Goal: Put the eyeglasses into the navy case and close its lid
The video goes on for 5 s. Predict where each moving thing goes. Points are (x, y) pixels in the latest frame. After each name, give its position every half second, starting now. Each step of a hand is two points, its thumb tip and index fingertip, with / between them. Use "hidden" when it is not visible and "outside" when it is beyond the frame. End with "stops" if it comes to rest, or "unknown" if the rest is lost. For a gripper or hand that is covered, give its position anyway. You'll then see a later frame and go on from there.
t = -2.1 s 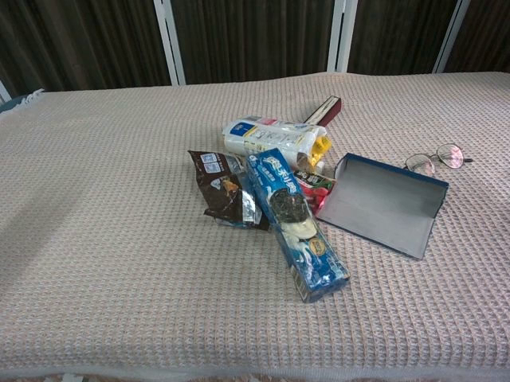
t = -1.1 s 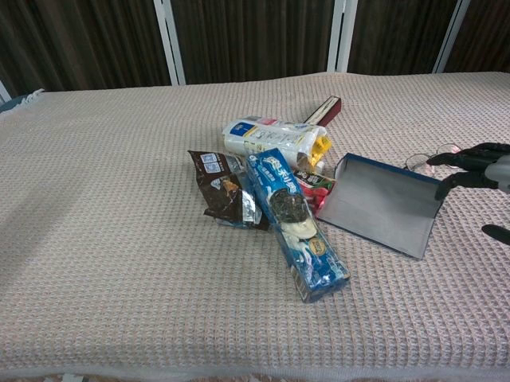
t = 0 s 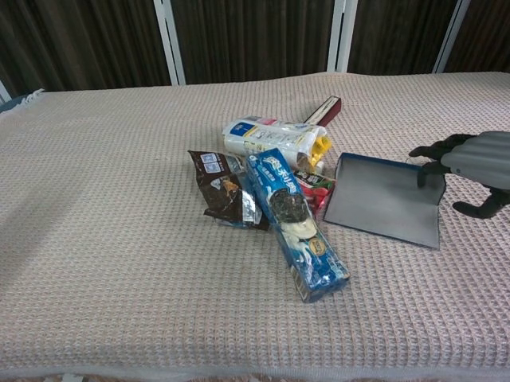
wire-rimmed eyeglasses: (438, 158) (440, 156) (439, 154) (439, 154) (439, 154) (439, 154) (438, 154) (437, 154) (436, 154) (437, 154) (445, 145)
navy glasses case: (385, 199) (386, 179) (381, 170) stops
robot hand: (454, 205)/(421, 186) (415, 169)/(394, 158) (410, 155)/(382, 131) (455, 138)/(442, 121) (459, 138)/(456, 135) (439, 144)/(438, 143) (436, 145)/(435, 144) (435, 147)/(434, 144) (432, 150)/(432, 145) (432, 151)/(433, 145) (440, 141)/(442, 137)

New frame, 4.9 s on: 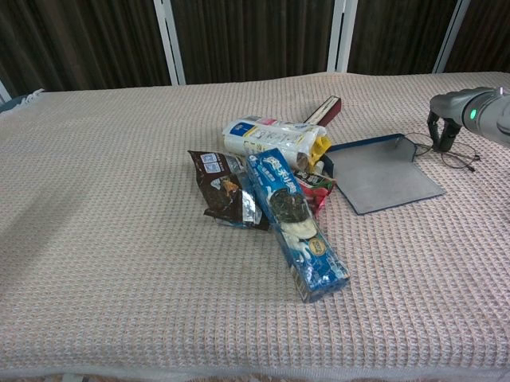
wire-rimmed eyeglasses: (441, 152) (463, 115) (447, 103) (401, 146) (379, 162) (367, 158) (358, 158) stops
robot hand: (435, 148)/(437, 144) (459, 112)/(461, 111) (448, 99)/(451, 100) (400, 142)/(402, 142) (379, 158)/(381, 158) (367, 155)/(370, 154) (356, 155)/(356, 153) (365, 157)/(353, 141) (385, 161)/(363, 132) (413, 196)/(383, 164) (407, 212)/(382, 186)

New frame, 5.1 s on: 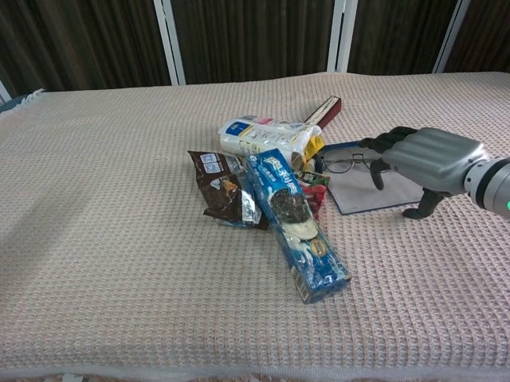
wire-rimmed eyeglasses: (359, 162) (357, 158) (353, 153) (355, 154) (370, 163) (400, 184) hidden hidden hidden hidden hidden
navy glasses case: (371, 174) (367, 169) (362, 160) (362, 157) (376, 166) (406, 182) (399, 186) (391, 184) stops
robot hand: (404, 213)/(380, 189) (394, 201)/(380, 184) (387, 183)/(382, 173) (382, 171)/(377, 162) (393, 170)/(385, 160) (427, 174)/(419, 165) (411, 173)/(403, 163) (396, 165)/(388, 158) (397, 158)/(381, 146) (406, 149)/(382, 114) outside

